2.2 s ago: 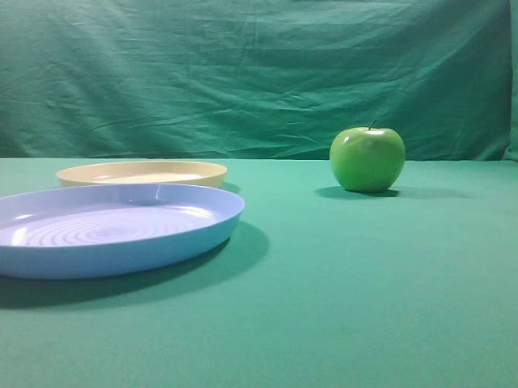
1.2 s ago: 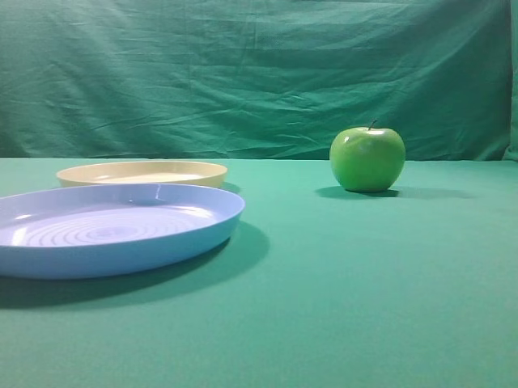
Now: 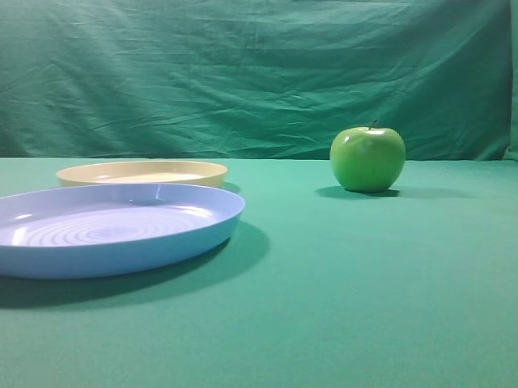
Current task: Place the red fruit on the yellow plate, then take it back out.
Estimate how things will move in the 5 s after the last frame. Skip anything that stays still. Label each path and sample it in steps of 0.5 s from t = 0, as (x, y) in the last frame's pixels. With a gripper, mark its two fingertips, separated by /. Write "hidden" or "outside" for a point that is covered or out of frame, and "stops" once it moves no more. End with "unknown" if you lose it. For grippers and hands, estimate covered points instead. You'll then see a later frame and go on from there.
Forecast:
red and yellow fruit: hidden hidden hidden hidden hidden hidden (466, 15) (301, 1) (176, 98) (152, 159) (144, 161)
black robot gripper: outside outside outside outside (516, 209)/(516, 198) outside (435, 36)/(495, 20) outside (152, 107)/(195, 89) (128, 166)/(183, 152) (124, 164)/(195, 152)

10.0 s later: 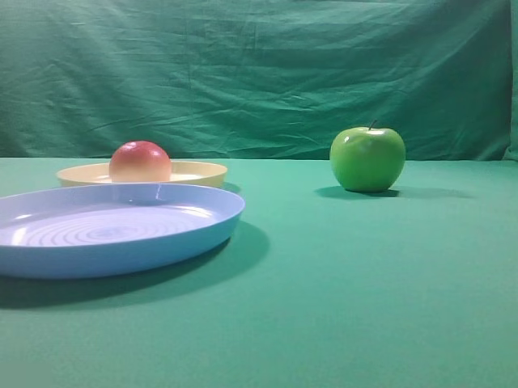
red and yellow fruit: (140, 163) (140, 163) (140, 163) (140, 163) (140, 163) (140, 163) (141, 163) (141, 163) (164, 112) (193, 47) hidden
black robot gripper: outside outside outside outside (273, 3)/(280, 4) (165, 73)/(176, 74) (138, 119)/(172, 117) (112, 165)/(169, 159) (136, 117)/(191, 109) (173, 45)/(220, 37) outside

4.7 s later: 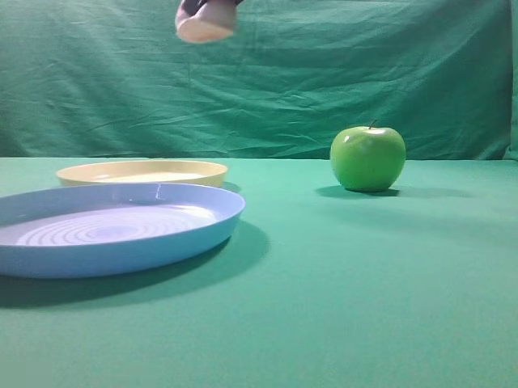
red and yellow fruit: (206, 19) hidden hidden (516, 121) (516, 184) (516, 206) stops
black robot gripper: (189, 14)/(233, 5) outside outside outside (515, 196)/(516, 194) (490, 205)/(516, 198) outside outside outside outside outside

